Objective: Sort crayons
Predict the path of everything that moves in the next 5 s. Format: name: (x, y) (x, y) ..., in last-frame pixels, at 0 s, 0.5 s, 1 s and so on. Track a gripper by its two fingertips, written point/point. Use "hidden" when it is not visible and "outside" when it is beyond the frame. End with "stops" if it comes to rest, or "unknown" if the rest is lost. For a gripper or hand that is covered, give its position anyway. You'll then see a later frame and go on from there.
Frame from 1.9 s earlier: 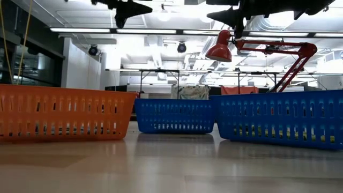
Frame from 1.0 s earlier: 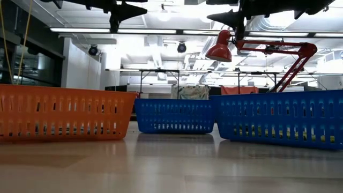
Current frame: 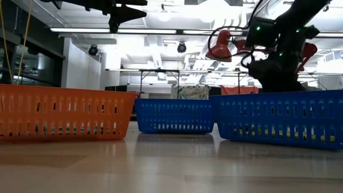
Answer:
robot's left gripper: (146, 14)/(147, 5) (146, 15)/(147, 5) (146, 16)/(147, 7) (145, 7)/outside outside outside outside (139, 0)/outside stops
robot's right gripper: (265, 110)/(272, 113) (263, 128)/(269, 128) (264, 127)/(266, 127) (265, 121)/(265, 121) (224, 49)/(224, 49) (254, 99)/(257, 99) (262, 123)/(268, 123) (262, 123)/(267, 123) (267, 129)/(271, 128) (268, 125)/(268, 125) (204, 62)/(204, 62)

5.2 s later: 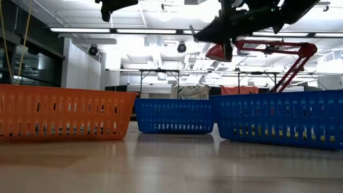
blue-gray crayon: (194, 34) (192, 20) (191, 16) (192, 11) (192, 11) (181, 41) hidden hidden hidden hidden hidden
robot's left gripper: (138, 2)/outside (138, 2)/outside (138, 3)/outside (138, 3)/outside (138, 3)/outside (137, 6)/outside (137, 7)/outside stops
robot's right gripper: (194, 40)/(194, 40) (192, 26)/(192, 26) (191, 21)/(191, 21) (191, 15)/(191, 15) (191, 15)/(191, 15) (189, 44)/(188, 44) (184, 94)/(184, 94) (185, 94)/(184, 95) (225, 81)/(219, 86) (243, 66)/(245, 76) (217, 3)/(217, 15)

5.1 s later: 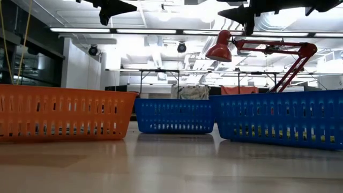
dark crayon: hidden hidden hidden hidden hidden hidden hidden (136, 63) (154, 8) (157, 54) (159, 82)
robot's left gripper: (137, 9)/(138, 0) (137, 9)/(138, 0) (110, 65)/(116, 62) (79, 103)/(84, 105) (78, 115)/(82, 116) (73, 121)/(77, 122) (74, 120)/(74, 121) (128, 73)/(128, 73) (155, 16)/(155, 16) (161, 44)/(161, 44) (164, 94)/(164, 94)
robot's right gripper: (217, 1)/(217, 13) (217, 1)/(217, 14) (217, 7)/(218, 18) (217, 10)/(219, 21) (217, 10)/(219, 22) (217, 10)/(219, 22) (217, 11)/(219, 22) stops

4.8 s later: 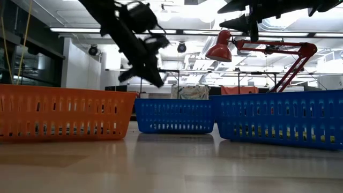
robot's left gripper: (161, 85)/(161, 85) (174, 92)/(174, 91) (172, 81)/(178, 75) (154, 2)/outside outside outside (141, 1)/outside (141, 2)/outside (141, 5)/outside stops
robot's right gripper: (217, 14)/(219, 25) (217, 14)/(219, 25) (217, 14)/(219, 25) (217, 10)/(219, 21) (217, 10)/(219, 22) (217, 12)/(219, 23) (238, 82)/(244, 88) (259, 120)/(258, 119) (259, 128)/(259, 127) (265, 135)/(265, 134) (277, 112)/(277, 112)

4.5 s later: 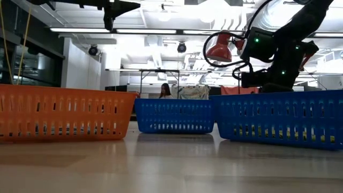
robot's left gripper: (140, 6)/outside (140, 7)/outside (140, 7)/outside (140, 7)/outside (140, 7)/outside (140, 7)/outside (138, 30)/(142, 23) (102, 95)/(108, 95) (92, 119)/(97, 121) (94, 120)/(99, 121) (102, 114)/(108, 114)
robot's right gripper: (265, 135)/(265, 134) (277, 112)/(277, 112) (227, 39)/(227, 39) (206, 30)/(206, 31) (207, 28)/(207, 28) (206, 26)/(206, 26) (207, 21)/(207, 21) (207, 25)/(207, 25) (207, 27)/(207, 27) stops

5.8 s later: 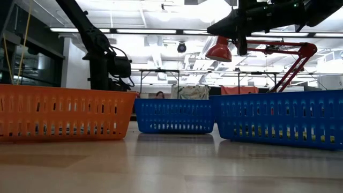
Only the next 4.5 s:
dark red crayon: hidden hidden (143, 16) (141, 6) (141, 8) (141, 8) (141, 8) (144, 15) (159, 41) (175, 83)
robot's left gripper: (98, 122)/(102, 122) (115, 102)/(115, 102) (143, 18)/(143, 18) (143, 7)/(143, 7) (143, 6)/(143, 6) (143, 6)/(143, 6) (143, 6)/(143, 6) (143, 9)/(143, 9) (164, 36)/(164, 36) (177, 92)/(177, 92)
robot's right gripper: (207, 31)/(207, 31) (207, 31)/(207, 31) (207, 31)/(207, 31) (206, 26)/(206, 26) stops

